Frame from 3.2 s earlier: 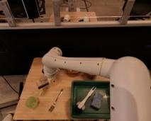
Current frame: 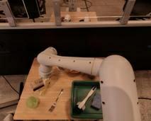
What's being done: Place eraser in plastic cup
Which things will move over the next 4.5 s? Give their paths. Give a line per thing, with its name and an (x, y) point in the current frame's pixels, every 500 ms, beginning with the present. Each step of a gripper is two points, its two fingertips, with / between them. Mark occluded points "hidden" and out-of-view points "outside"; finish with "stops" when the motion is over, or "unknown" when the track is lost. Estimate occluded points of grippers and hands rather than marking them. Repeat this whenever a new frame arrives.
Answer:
wooden eraser with black felt: (38, 86) (40, 85) (36, 89) (30, 96) (26, 100) (25, 103) (26, 104) (27, 104) (27, 104) (28, 105)
robot's right gripper: (44, 86)/(40, 80) (45, 84)/(44, 82) (41, 87)/(40, 86) (34, 94)/(32, 93) (30, 97)/(28, 96) (29, 98)/(27, 98) (29, 99)/(27, 99) (32, 99)/(26, 99) (37, 99)/(20, 99) (38, 99)/(19, 99)

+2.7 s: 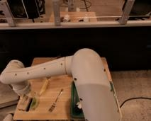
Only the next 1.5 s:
robot's right gripper: (28, 99)/(26, 99) (29, 99)/(27, 99) (34, 99)/(24, 99) (38, 99)/(19, 99)

